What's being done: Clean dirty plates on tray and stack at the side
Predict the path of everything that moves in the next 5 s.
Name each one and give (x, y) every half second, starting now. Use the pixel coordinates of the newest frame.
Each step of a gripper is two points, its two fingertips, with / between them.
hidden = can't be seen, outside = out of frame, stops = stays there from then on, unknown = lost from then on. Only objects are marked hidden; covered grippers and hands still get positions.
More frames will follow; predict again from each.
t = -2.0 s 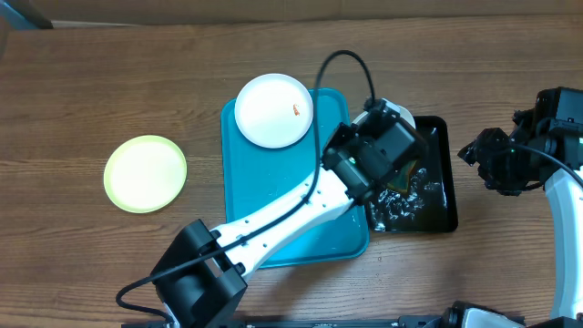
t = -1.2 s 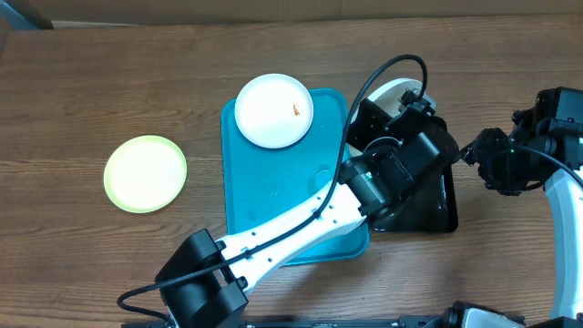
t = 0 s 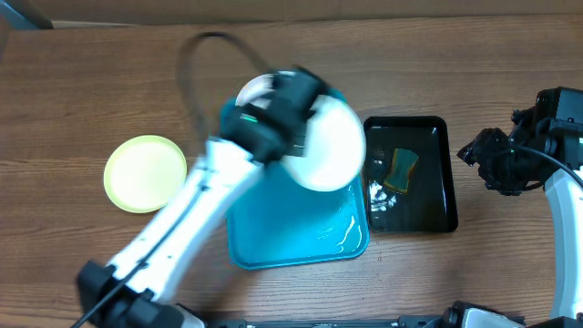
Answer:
plain white plate: (323, 143) (191, 150) (139, 179) (146, 172) stops
pinkish white plate: (274, 110) (274, 110) (274, 110) (274, 110) (274, 110) (277, 120) (284, 141) (291, 163) (298, 186) (302, 197) (303, 197)
green and yellow sponge: (401, 170) (401, 170) (401, 170) (401, 170) (401, 170) (401, 170) (401, 172) (401, 175) (401, 177) (402, 181) (404, 185)
robot's left gripper: (280, 131)/(280, 131) (132, 158)/(132, 158) (99, 205)/(103, 202) (110, 152)/(147, 125) (222, 120)/(252, 117) (233, 133)/(243, 130) (241, 154)/(241, 154) (248, 188)/(249, 188) (256, 206)/(256, 206) (260, 207)/(261, 207) (261, 206)/(261, 206)
robot's right gripper: (461, 154)/(481, 173) (461, 155)/(481, 173) (461, 154)/(480, 173) (460, 153)/(481, 173) (459, 156)/(481, 175) (459, 156)/(481, 176) (457, 156)/(479, 173) (407, 164)/(428, 172) (406, 178)/(406, 178) (402, 171)/(423, 179) (405, 191)/(405, 191)

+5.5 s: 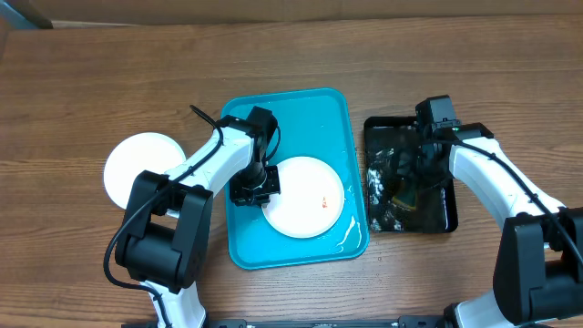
pinkish white plate: (303, 197) (303, 197) (303, 197) (303, 197) (303, 196) (302, 196) (298, 196) (298, 196) (300, 194) (295, 191) (290, 188)
green and yellow sponge: (406, 190) (406, 193) (406, 197) (383, 195) (345, 189) (312, 191) (305, 199) (317, 198) (337, 193) (363, 190) (389, 186)
robot's left gripper: (262, 206)/(262, 206) (262, 206)/(262, 206) (262, 206)/(262, 206) (263, 205)/(264, 205) (263, 204)/(264, 204) (262, 205)/(262, 205) (257, 207)/(258, 207) (256, 207)/(257, 207) (259, 206)/(259, 206) (248, 206)/(249, 206) (246, 196)/(246, 196)
robot's right gripper: (400, 170)/(418, 176) (412, 184)/(413, 184) (406, 191)/(422, 197) (412, 201)/(412, 201) (381, 177)/(382, 177) (312, 193)/(312, 193) (306, 200)/(306, 200) (327, 198)/(327, 198) (345, 191)/(345, 191) (363, 170)/(363, 170) (411, 156)/(413, 157)

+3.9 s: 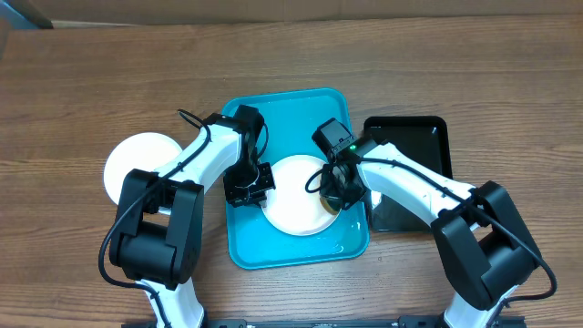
pinkish white plate: (301, 195) (296, 192) (291, 189) (289, 184) (305, 167) (356, 139) (372, 133) (388, 128) (397, 123) (378, 123) (360, 123)
green and yellow sponge: (332, 194) (358, 191) (384, 187) (398, 189) (402, 185) (402, 185) hidden hidden hidden hidden (402, 185)
robot's left gripper: (259, 206)/(259, 206) (248, 206)/(249, 206) (246, 200)/(247, 200) (246, 192)/(246, 192) (264, 163)/(264, 163) (316, 135)/(316, 135) (363, 122)/(363, 122) (378, 106)/(379, 106) (388, 103)/(388, 103) (389, 107)/(389, 107) (303, 112)/(303, 112)
robot's right gripper: (342, 194)/(342, 194) (364, 176)/(364, 176) (411, 148)/(412, 148) (396, 183)/(413, 189) (450, 142)/(483, 164) (506, 151)/(525, 187) stops

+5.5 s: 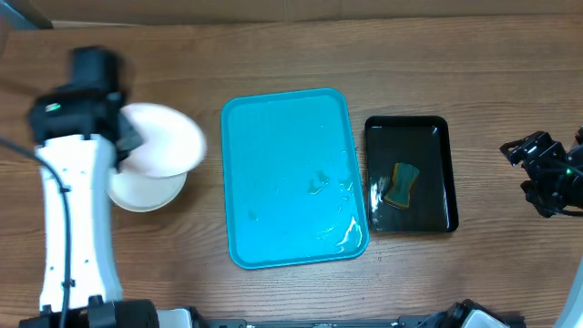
pinkish white plate: (159, 140) (142, 173) stops
robot's left gripper: (107, 156)/(107, 156) (102, 198)/(105, 195) (77, 176)/(113, 148) (149, 181)/(210, 181) (140, 212)/(203, 207) (140, 212)/(203, 207) (139, 212)/(203, 207) (139, 212)/(203, 207) (139, 212)/(203, 207) (139, 212)/(203, 207) (131, 180)/(193, 173)
robot's right gripper: (504, 149)/(523, 185) (504, 148)/(524, 184) (450, 144)/(481, 170) (377, 182)/(416, 167) (377, 184)/(416, 169) (397, 171)/(441, 152) (431, 186)/(480, 177) (427, 184)/(474, 176) (422, 186)/(468, 179) stops

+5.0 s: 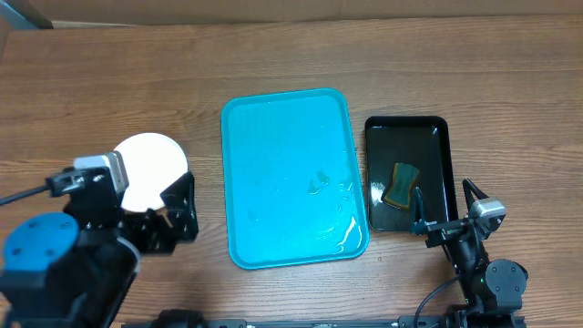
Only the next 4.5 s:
robot's left gripper: (131, 180)/(193, 173) (157, 180)/(206, 177) (166, 185)/(210, 183) (172, 196)/(214, 190) stops

